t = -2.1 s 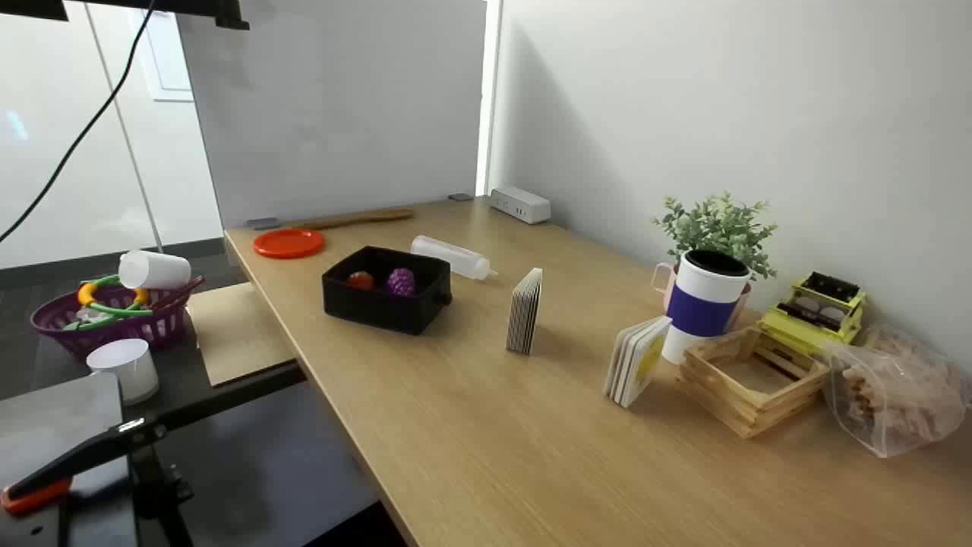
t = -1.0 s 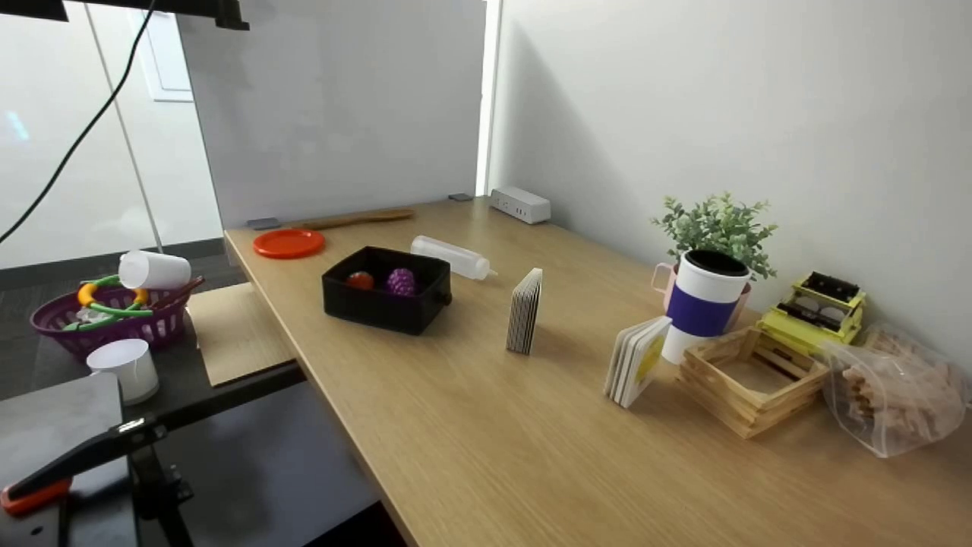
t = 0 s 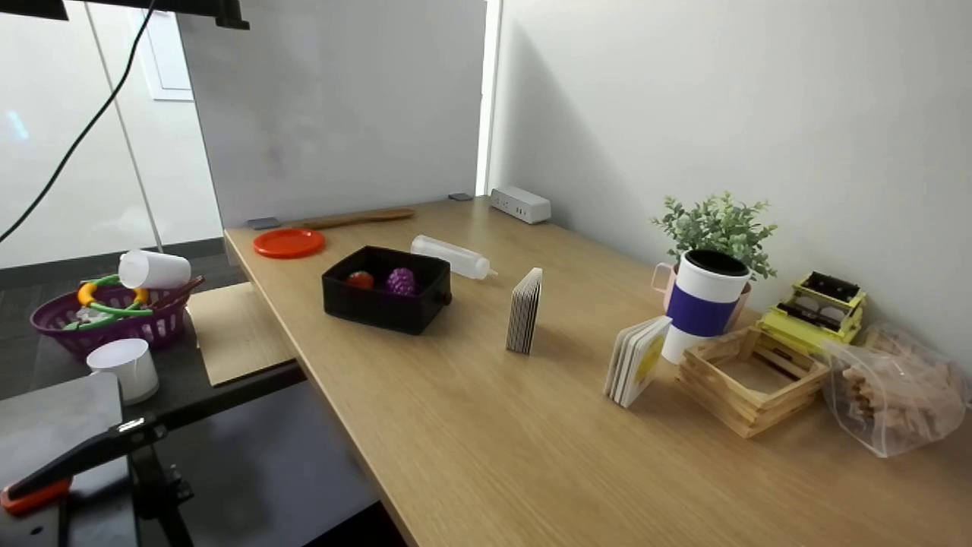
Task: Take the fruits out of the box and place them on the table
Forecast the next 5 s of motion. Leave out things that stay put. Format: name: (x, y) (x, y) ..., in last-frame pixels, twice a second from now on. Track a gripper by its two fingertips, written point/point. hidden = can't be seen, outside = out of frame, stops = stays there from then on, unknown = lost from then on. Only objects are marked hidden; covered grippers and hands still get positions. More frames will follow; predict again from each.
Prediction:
gripper: outside (361, 46)/(302, 23) (364, 135)/(303, 99) (374, 143)/(315, 107) (389, 171)/(339, 135) (387, 213)/(345, 178) (386, 214)/(342, 180) (394, 227)/(352, 192) (405, 257)/(368, 223) (412, 282)/(377, 250) (429, 286)/(396, 257)

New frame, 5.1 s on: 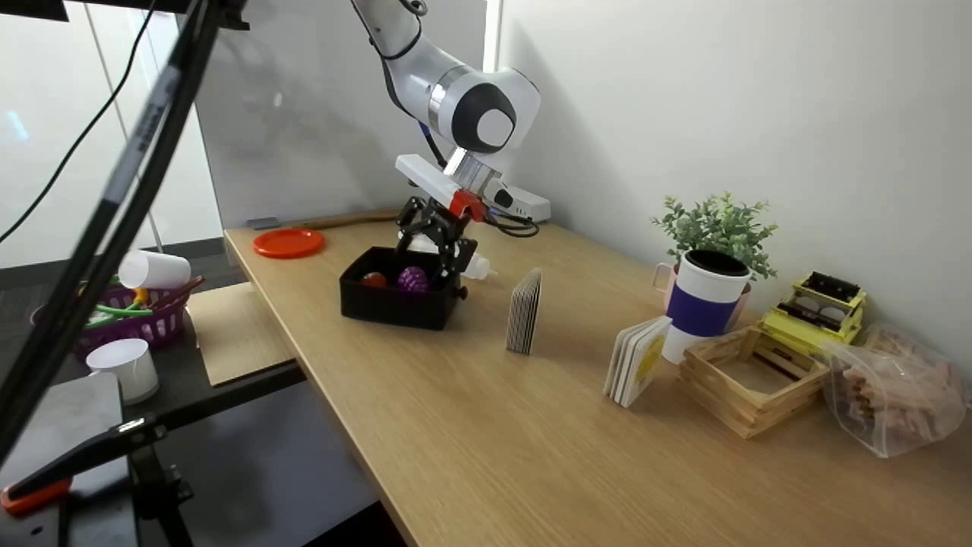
purple toy grapes: (413, 281) (430, 277) (442, 280) (445, 280) (444, 273) (447, 257) (454, 228) (461, 238) (457, 278) (459, 298) (463, 301)
red toy strawberry: (374, 283) (392, 277) (402, 277) (407, 278) (407, 278) (407, 278) (407, 278) (407, 278) (408, 279) (418, 289) (418, 287)
black box: (401, 287) (419, 281) (430, 285) (434, 287) (434, 287) (434, 287) (434, 287) (434, 287) (436, 289) (445, 299) (445, 297)
gripper: (434, 284)/(400, 256) (452, 281)/(420, 255) (465, 290)/(433, 268) (465, 292)/(436, 275) (458, 283)/(434, 269) (461, 264)/(437, 252) (470, 234)/(446, 223) (478, 243)/(454, 229) (472, 289)/(455, 267) (467, 329)/(454, 301) (463, 322)/(450, 294)

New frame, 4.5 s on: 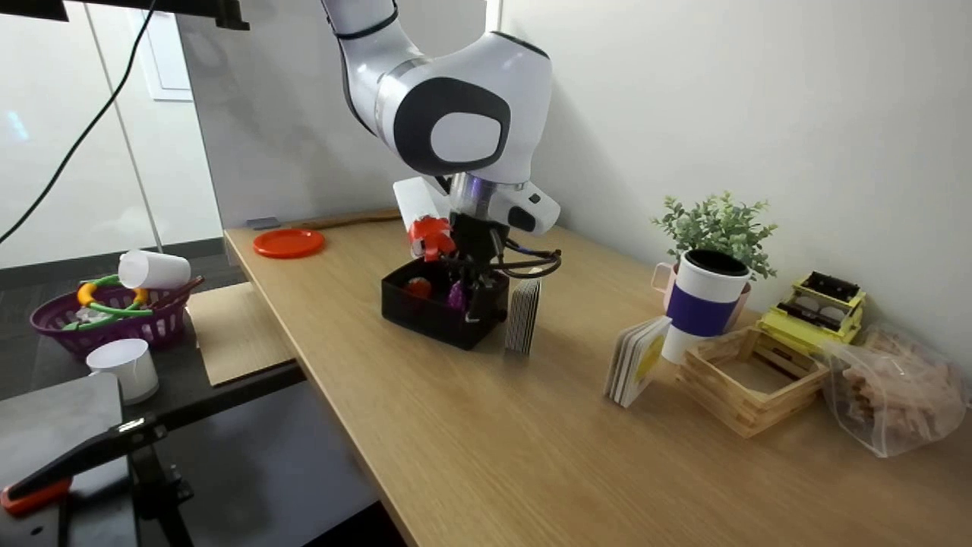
gripper: (467, 328)/(455, 300) (463, 323)/(450, 295) (464, 285)/(448, 262) (459, 255)/(440, 235) (454, 264)/(434, 243) (453, 287)/(433, 265) (458, 289)/(441, 269) (466, 284)/(444, 255) (485, 280)/(480, 247) (506, 273)/(516, 237) (505, 260)/(523, 223)

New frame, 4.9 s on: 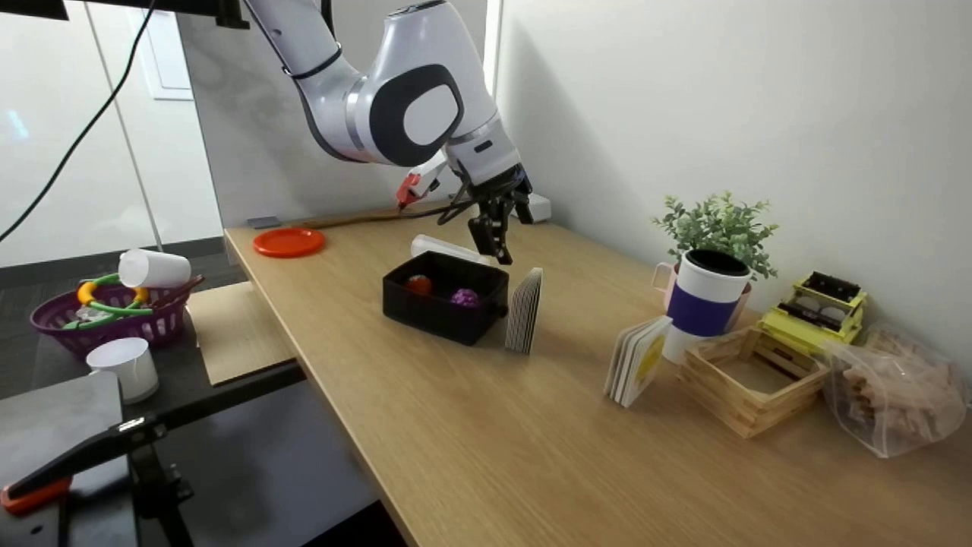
purple toy grapes: (465, 302) (465, 302) (465, 302) (465, 302) (465, 302) (465, 302) (465, 302) (468, 300) (471, 297) (483, 287) (497, 263)
gripper: (507, 260)/(525, 223) (502, 263)/(521, 227) (479, 264)/(500, 230) (459, 271)/(490, 241) (441, 288)/(479, 264) (438, 302)/(477, 282) (439, 314)/(474, 298) (448, 308)/(467, 299) (450, 306)/(468, 298) (465, 294)/(482, 284) (479, 271)/(495, 260)

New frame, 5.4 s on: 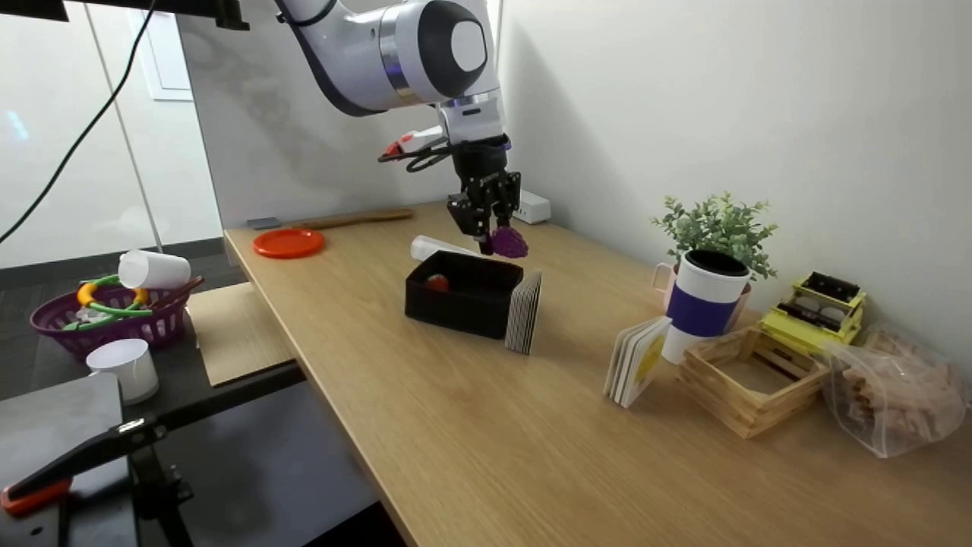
purple toy grapes: (506, 242) (505, 236) (475, 260) (464, 293) (453, 327) (441, 359) (421, 368) (410, 365) stops
gripper: (488, 252)/(504, 240) (486, 245)/(499, 232) (453, 268)/(460, 253) (420, 304)/(425, 287) (414, 337)/(422, 321) (436, 347)/(447, 324) (462, 339)/(476, 311) (468, 295)/(481, 270) (470, 265)/(481, 242) (457, 251)/(463, 226) (453, 258)/(458, 233)

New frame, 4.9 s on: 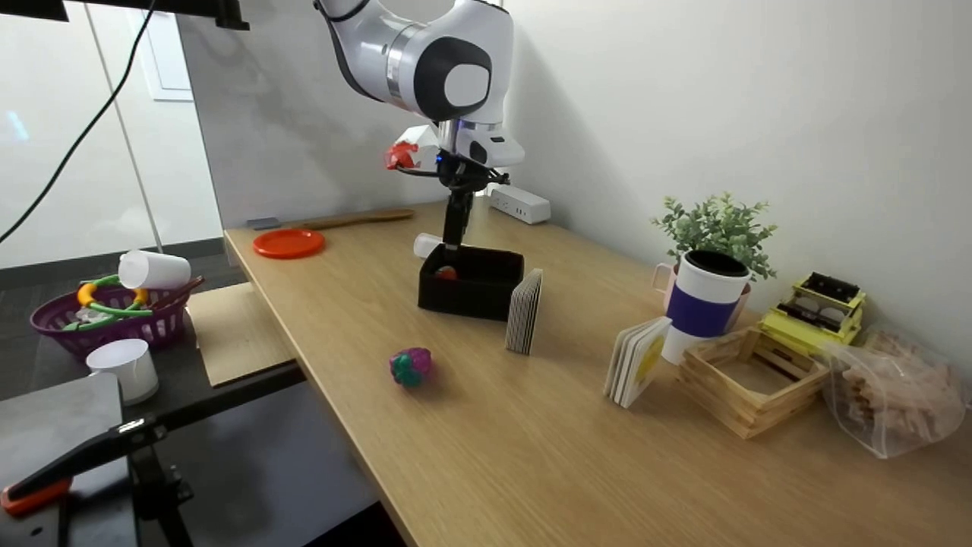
red toy strawberry: (447, 275) (447, 275) (447, 275) (447, 275) (447, 275) (447, 273) (443, 268) (433, 263) (417, 268) (403, 277) (392, 290)
gripper: (452, 259)/(458, 234) (451, 264)/(456, 239) (447, 277)/(454, 251) (445, 288)/(452, 264) (447, 288)/(451, 275) (449, 285)/(453, 273) (455, 266)/(458, 254) (443, 255)/(449, 244) (418, 271)/(429, 260) (402, 278)/(417, 268) (391, 289)/(407, 280)

